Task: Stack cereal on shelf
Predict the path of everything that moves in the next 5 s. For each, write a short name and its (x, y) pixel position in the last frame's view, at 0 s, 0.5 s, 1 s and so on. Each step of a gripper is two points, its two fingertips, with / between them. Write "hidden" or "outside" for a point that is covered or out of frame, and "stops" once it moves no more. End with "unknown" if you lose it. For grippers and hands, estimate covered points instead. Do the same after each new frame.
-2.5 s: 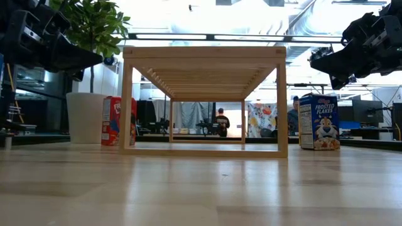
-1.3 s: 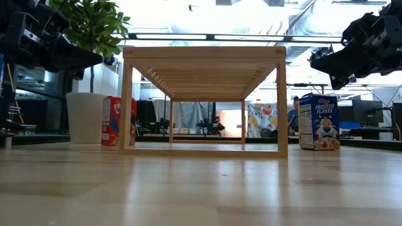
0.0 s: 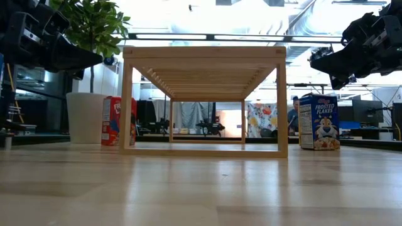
blue Frosted Flakes cereal box: (320, 122) (320, 122) (320, 122) (320, 122) (320, 122) (320, 122) (320, 122) (311, 98) (280, 44) (259, 14) hidden
robot's right gripper: (311, 66)/(311, 66) outside (295, 39)/(298, 47) (311, 68)/(301, 69) (330, 90)/(314, 88) (329, 106)/(312, 104) (329, 110)/(316, 110) (338, 90)/(332, 92) (275, 24)/(276, 28) (248, 33)/(254, 35) (240, 47)/(246, 50)

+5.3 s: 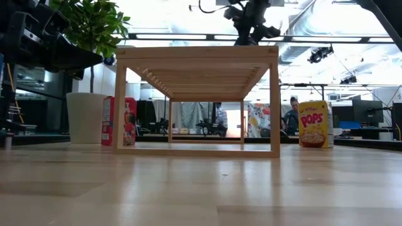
blue Frosted Flakes cereal box: hidden hidden hidden hidden hidden hidden hidden (242, 41) (236, 28) (234, 6) hidden
robot's right gripper: (242, 51)/(247, 54) (243, 52)/(249, 54) (240, 50)/(245, 53) (241, 52)/(246, 54) (242, 54)/(247, 56) (236, 63)/(245, 65) (237, 61)/(246, 64) (239, 45)/(242, 48) (238, 20)/(241, 25) outside/(241, 0) outside

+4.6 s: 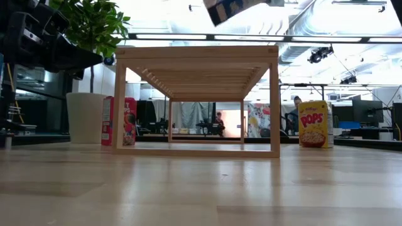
blue Frosted Flakes cereal box: (234, 1) hidden (301, 1) (277, 1) (252, 0) (230, 3) (216, 5) (203, 3) (192, 0) hidden hidden
robot's left gripper: (102, 52)/(102, 52) (102, 49)/(102, 49) (104, 29)/(104, 28) (120, 5)/outside outside outside outside outside outside outside outside
robot's right gripper: outside outside outside outside outside outside outside outside (259, 1)/(262, 10) outside outside

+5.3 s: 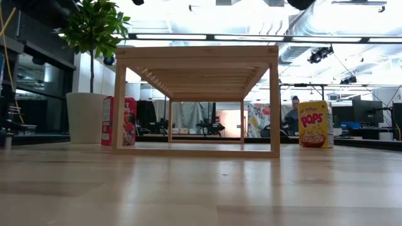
robot's right gripper: outside outside outside outside (233, 26)/(240, 26) (233, 61)/(240, 61) (229, 58)/(237, 58) (233, 66)/(241, 66) (232, 68)/(240, 67) (231, 68)/(239, 68) (227, 68)/(235, 68)

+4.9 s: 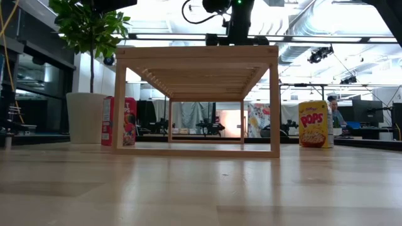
robot's right gripper: (228, 68)/(236, 68) (227, 67)/(235, 67) (224, 66)/(238, 66) (229, 60)/(243, 60) (232, 60)/(246, 59) (256, 63)/(265, 59) (254, 80)/(254, 80) (246, 72)/(246, 72) (241, 68)/(241, 68) (241, 71)/(241, 71) (242, 72)/(242, 72)

